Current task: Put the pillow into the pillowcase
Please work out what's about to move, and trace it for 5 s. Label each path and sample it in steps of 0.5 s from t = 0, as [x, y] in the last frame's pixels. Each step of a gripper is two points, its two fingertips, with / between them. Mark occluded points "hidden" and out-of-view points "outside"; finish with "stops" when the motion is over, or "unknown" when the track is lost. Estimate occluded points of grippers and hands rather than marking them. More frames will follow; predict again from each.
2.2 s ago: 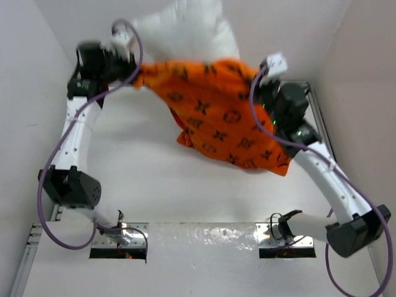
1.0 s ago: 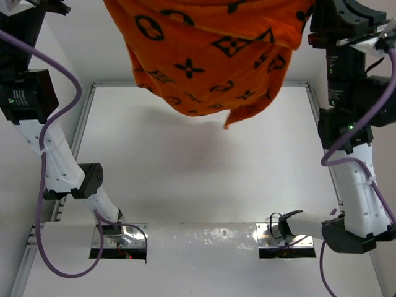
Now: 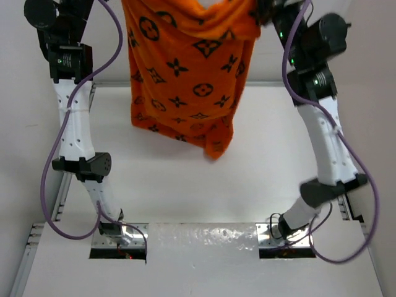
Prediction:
white pillow: [191, 46] [211, 42] [191, 52] [193, 44] [198, 57] [203, 72] [206, 84] [200, 86] [202, 62] [218, 69] [211, 75]
orange patterned pillowcase: [187, 69] [216, 70] [188, 78] [189, 71] [198, 88] [209, 108] [216, 123] [208, 121] [207, 93] [222, 90] [213, 96]
robot's left gripper: outside outside outside outside outside [141, 109]/[142, 109] [133, 41]/[134, 42] [119, 18]/[120, 19] [102, 9]/[104, 9] [129, 40]/[130, 41] [132, 17]/[134, 18]
robot's right gripper: outside outside outside [258, 1]/[259, 1] outside [249, 94]/[250, 94] [253, 27]/[254, 27] [261, 15]/[262, 15] [274, 49]/[275, 49] [283, 41]/[284, 41] [278, 11]/[278, 11]

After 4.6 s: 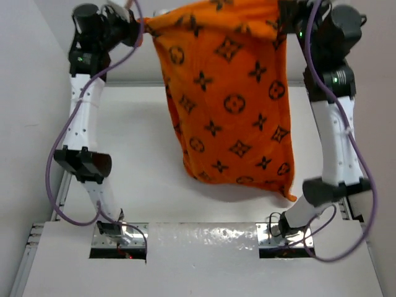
white pillow: [223, 77] [208, 74] [214, 116] [199, 62] [208, 61] [194, 53] [189, 19] [192, 71] [194, 35] [188, 90] [183, 152]
orange patterned pillowcase: [228, 96] [209, 96] [215, 140] [204, 95] [222, 94] [216, 94] [189, 43] [192, 121] [198, 56] [194, 99] [189, 134]
robot's left gripper: [139, 25]/[140, 25] [139, 20]/[140, 21] [140, 75]/[141, 75] [109, 14]/[111, 15] [121, 80]/[123, 80] [121, 46]/[123, 47] outside outside outside [125, 59]/[127, 61] [118, 94]/[132, 117]
robot's right gripper: outside [271, 22]/[272, 22] [273, 68]/[273, 68] outside [265, 63]/[266, 63] [244, 39]/[245, 39] outside outside outside [236, 101]/[240, 100] [243, 128]/[265, 122]

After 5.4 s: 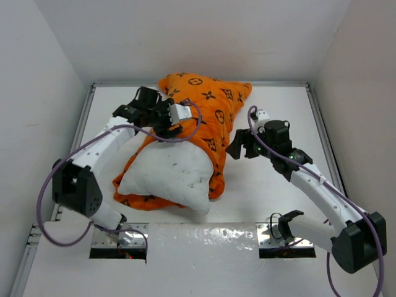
white pillow: [183, 153] [182, 153] [183, 148] [188, 136] [194, 124] [192, 116] [188, 110] [184, 104] [185, 106] [189, 112] [191, 116]
orange patterned pillowcase: [191, 137] [191, 136] [188, 132] [181, 125] [173, 118] [174, 113] [178, 109] [182, 104] [184, 106] [187, 107] [189, 108]
robot's left gripper: [169, 118]/[174, 135] [179, 124]/[181, 136] [184, 107]/[184, 108] [194, 104]/[194, 105] [195, 112]/[195, 112] [204, 107]/[204, 108] [213, 99]/[213, 100] [205, 90]/[205, 91] [185, 104]/[192, 122] [165, 105]/[176, 120] [168, 111]/[170, 113]
robot's right gripper: [226, 149]/[242, 146] [212, 161]/[227, 153] [191, 161]/[192, 161] [213, 78]/[214, 78] [218, 96]/[240, 96] [231, 132]/[248, 138] [203, 122]/[204, 122] [187, 93]/[188, 93] [180, 112]/[186, 112] [195, 118]/[206, 118] [212, 107]/[215, 106]

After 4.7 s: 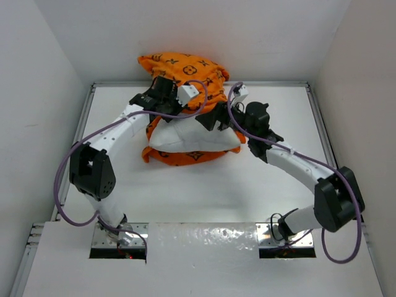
white pillow: [191, 114] [191, 118] [191, 126] [191, 126] [191, 126] [193, 126] [194, 127] [193, 124] [192, 122] [191, 122] [188, 114]
robot's left gripper: [170, 110]/[173, 114] [168, 108]/[170, 110] [169, 96]/[178, 106] [178, 98]/[189, 111] [179, 94]/[180, 95] [189, 102]/[189, 103] [187, 106]/[194, 128] [195, 113]/[200, 135] [195, 103]/[203, 117] [195, 107]/[196, 108] [194, 127]/[195, 128]
robot's right gripper: [197, 116]/[209, 113] [208, 113]/[211, 113] [193, 120]/[204, 118] [201, 102]/[202, 102] [210, 98]/[221, 95] [202, 108]/[212, 103] [212, 112]/[214, 111] [227, 132]/[240, 126] [213, 178]/[213, 177] [208, 162]/[208, 161] [200, 115]/[200, 115]

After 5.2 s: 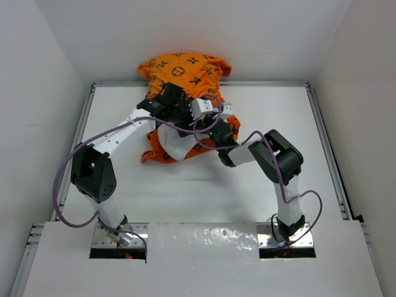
white pillow: [186, 109] [186, 108] [190, 106] [193, 100] [195, 98] [195, 97] [196, 100] [197, 107] [197, 114] [197, 122] [196, 122]
orange patterned pillowcase: [186, 105] [186, 105] [187, 105] [188, 104] [189, 103] [189, 102] [189, 103] [191, 105] [193, 107] [196, 109] [197, 111]
robot's left gripper: [191, 120]/[195, 133] [189, 104]/[197, 125] [192, 107]/[193, 109] [189, 81]/[190, 82] [192, 80]/[193, 82] [192, 78]/[193, 80] [192, 83]/[193, 85] [195, 105]/[197, 108] [220, 74]/[223, 95] [234, 118]/[233, 131] [221, 124]/[221, 125]
robot's right gripper: [198, 115]/[198, 115] [197, 114]/[198, 114] [215, 114]/[220, 115] [224, 124]/[224, 124] [211, 131]/[212, 131] [203, 122]/[207, 125] [206, 122]/[207, 123] [229, 133]/[229, 133] [225, 134]/[226, 134] [224, 134]/[224, 134] [236, 139]/[236, 139]

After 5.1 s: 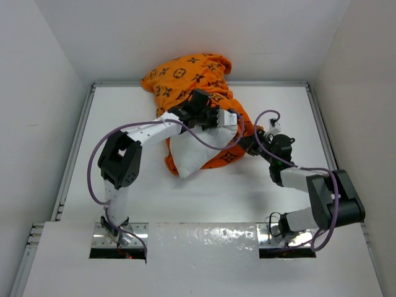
white pillow: [196, 121] [197, 119] [198, 118] [201, 118] [201, 119] [199, 121] [198, 119] [197, 115] [194, 109] [191, 101] [191, 101]
orange patterned pillowcase: [198, 111] [199, 111] [200, 109] [201, 109] [201, 109] [199, 110] [200, 109] [202, 108] [206, 108] stops
robot's left gripper: [218, 119]/[218, 121] [225, 121]/[225, 128] [224, 103]/[227, 121] [232, 98]/[233, 111] [235, 106]/[237, 110] [224, 129]/[225, 134] [231, 118]/[234, 130] [227, 96]/[232, 113] [217, 59]/[221, 81] [219, 107]/[219, 114] [215, 101]/[218, 113]
robot's right gripper: [235, 139]/[235, 139] [234, 145]/[234, 145] [234, 131]/[234, 131] [235, 128]/[235, 128] [236, 129]/[236, 129] [238, 130]/[238, 130] [237, 121]/[237, 121] [233, 111]/[233, 111] [227, 98]/[227, 98] [221, 79]/[221, 79] [220, 84]/[220, 84]

